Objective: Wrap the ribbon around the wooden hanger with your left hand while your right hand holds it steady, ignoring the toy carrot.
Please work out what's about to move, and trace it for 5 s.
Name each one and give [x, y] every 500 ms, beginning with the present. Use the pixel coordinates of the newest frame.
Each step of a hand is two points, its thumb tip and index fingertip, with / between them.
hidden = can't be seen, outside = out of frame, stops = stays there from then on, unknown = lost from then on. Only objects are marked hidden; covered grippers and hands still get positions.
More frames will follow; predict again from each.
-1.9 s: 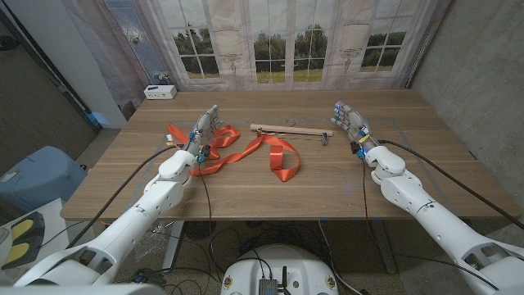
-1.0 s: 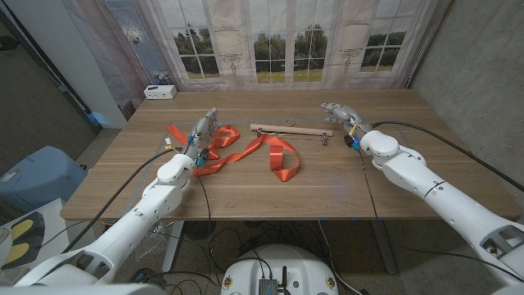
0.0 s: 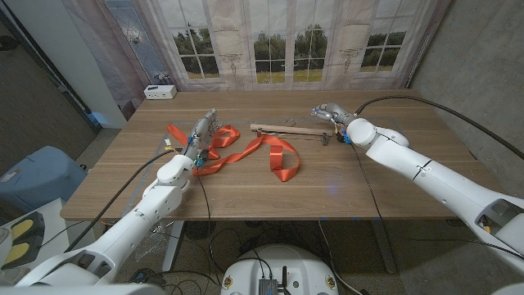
wooden clip hanger: [292, 131] [292, 131] [292, 131] [292, 131] [292, 131] [292, 131] [291, 131] [291, 133] [293, 132] [296, 124] [299, 117]
left robot hand: [220, 125]/[214, 110] [219, 126]/[213, 111] [219, 127]/[212, 111] [219, 127]/[212, 111] [219, 127]/[212, 111] [219, 127]/[212, 111] [219, 127]/[212, 111] [219, 127]/[213, 111] [223, 123]/[219, 109] [233, 117]/[228, 108] [242, 121]/[237, 110]
right robot hand: [318, 120]/[312, 111] [312, 120]/[309, 113] [307, 123]/[307, 116] [305, 128]/[306, 120] [304, 131]/[306, 123] [304, 133]/[305, 125] [305, 132]/[305, 125] [307, 134]/[305, 127] [310, 134]/[309, 127] [314, 129]/[314, 120] [319, 124]/[318, 115]

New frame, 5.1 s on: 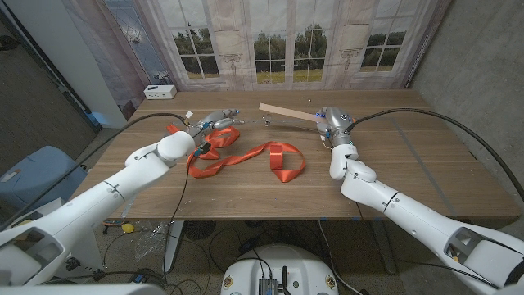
wooden clip hanger: [300, 116] [303, 115] [306, 113] [310, 113] [314, 113] [318, 110] [320, 107] [322, 107] stops
left robot hand: [244, 122]/[238, 111] [253, 126]/[247, 113] [261, 130]/[256, 115] [267, 136]/[263, 118] [271, 143]/[268, 122] [274, 151]/[272, 127] [273, 158]/[275, 135] [275, 162]/[282, 140] [277, 165]/[287, 146] stops
right robot hand: [319, 124]/[318, 114] [323, 123]/[322, 113] [327, 122]/[326, 112] [332, 123]/[331, 113] [337, 125]/[336, 115] [340, 123]/[341, 112] [342, 121]/[343, 109] [344, 120]/[344, 108] [345, 121]/[346, 109] stops

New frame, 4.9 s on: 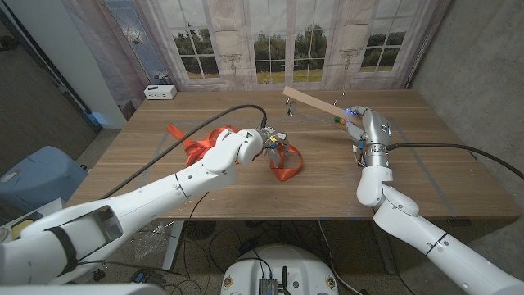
wooden clip hanger: [325, 108] [327, 107] [329, 106] [332, 106] [336, 108] [324, 107] [312, 109] [305, 111] [301, 109] [297, 107] [300, 102]
red satin ribbon with spool: [238, 154] [237, 151] [236, 148] [234, 145] [232, 139] [228, 132] [228, 128] [232, 125] [237, 122] [244, 119] [252, 119]
left robot hand: [277, 166]/[287, 152] [270, 155]/[280, 140] [263, 144]/[272, 128] [255, 131]/[263, 114] [244, 113]/[251, 95] [239, 91]/[248, 73] [250, 78]/[260, 60] [263, 69]/[273, 50] [275, 63]/[290, 43] [287, 61]/[306, 40] [296, 71]/[316, 49]
right robot hand: [347, 122]/[347, 111] [349, 122]/[349, 110] [350, 122]/[351, 110] [353, 123]/[353, 111] [356, 125]/[357, 112] [349, 122]/[349, 110] [339, 121]/[339, 110] [332, 122]/[332, 111] [328, 120]/[327, 108] [324, 117]/[322, 106] [326, 113]/[325, 102]

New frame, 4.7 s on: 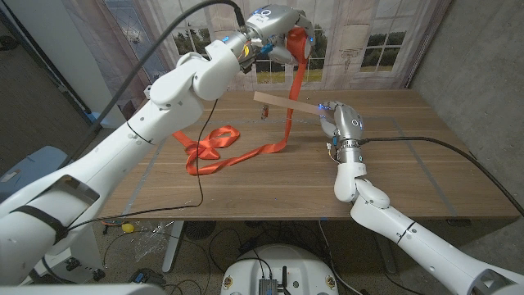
wooden clip hanger: [296, 107] [302, 98] [309, 90] [315, 82] [327, 70] [338, 58] [347, 56] [351, 55] [338, 60] [314, 69] [295, 82]
red satin ribbon with spool: [247, 118] [254, 119] [261, 121] [269, 122] [277, 121] [285, 120] [285, 119] [280, 117] [272, 117] [264, 117] [256, 117]
left robot hand: [292, 61]/[312, 40] [299, 77]/[319, 55] [307, 93]/[327, 69] [314, 109]/[334, 84] [306, 124]/[323, 102] [297, 139]/[311, 120] [283, 143]/[295, 124] [266, 138]/[274, 121] [253, 124]/[260, 108] [249, 108]/[255, 90] [249, 88]/[255, 68]
right robot hand: [322, 116]/[320, 106] [328, 111]/[328, 100] [335, 105]/[336, 94] [341, 100]/[344, 88] [353, 93]/[357, 80] [364, 85]/[370, 72] [372, 85]/[378, 73] [375, 87]/[381, 74] [364, 88]/[370, 75] [345, 92]/[349, 78] [329, 100]/[331, 87]

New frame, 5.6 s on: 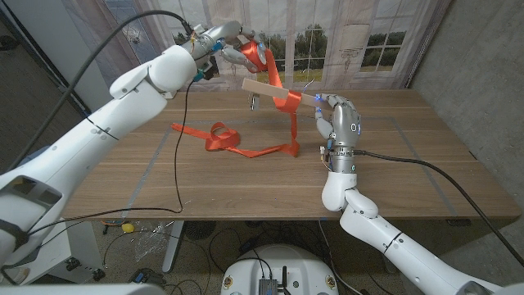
wooden clip hanger: [285, 96] [279, 104] [278, 107] [280, 103] [284, 96] [290, 88] [298, 79] [307, 70] [318, 62] [330, 57] [334, 58]
red satin ribbon with spool: [253, 112] [254, 108] [256, 102] [261, 97] [267, 94] [273, 96] [275, 106] [276, 111] [276, 115] [272, 115] [268, 115]
left robot hand: [255, 69]/[262, 50] [264, 55]/[272, 32] [272, 41]/[282, 16] [284, 37]/[294, 9] [293, 48]/[307, 19] [299, 67]/[315, 39] [299, 92]/[315, 66] [294, 110]/[309, 87] [284, 125]/[298, 105] [269, 133]/[281, 115] [255, 130]/[265, 115]
right robot hand: [318, 110]/[318, 97] [311, 115]/[310, 103] [308, 117]/[307, 105] [308, 114]/[308, 102] [311, 108]/[311, 97] [317, 102]/[317, 90] [325, 96]/[327, 84] [334, 90]/[338, 78] [344, 86]/[350, 74] [355, 84]/[361, 72] [358, 84]/[365, 72]

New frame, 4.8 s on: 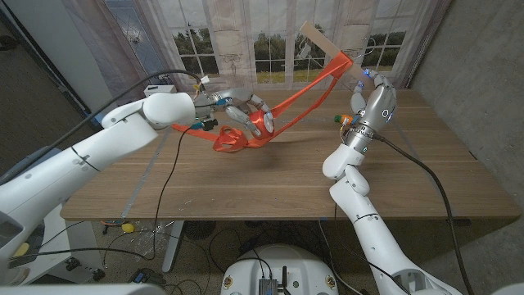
wooden clip hanger: [337, 56] [329, 63] [319, 68] [302, 68] [286, 82] [279, 93] [281, 98] [285, 98] [288, 97] [290, 100] [288, 108]
red satin ribbon with spool: [269, 115] [266, 115] [262, 116] [257, 116] [252, 118] [251, 116] [253, 114] [254, 115] [256, 116] [255, 119] [253, 125]
left robot hand: [259, 134]/[270, 117] [249, 126]/[258, 111] [240, 118]/[248, 104] [239, 107]/[247, 91] [242, 92]/[249, 75] [248, 81]/[258, 62] [257, 75]/[267, 54] [261, 79]/[272, 57] [265, 83]/[278, 61] [265, 93]/[278, 71] [260, 111]/[273, 92]
right robot hand: [360, 84]/[367, 72] [355, 84]/[361, 71] [348, 84]/[354, 70] [334, 86]/[336, 71] [320, 94]/[320, 79] [314, 99]/[314, 86] [315, 104]/[314, 92] [317, 105]/[317, 94] [319, 107]/[319, 95] [319, 110]/[319, 98] [315, 116]/[315, 104]

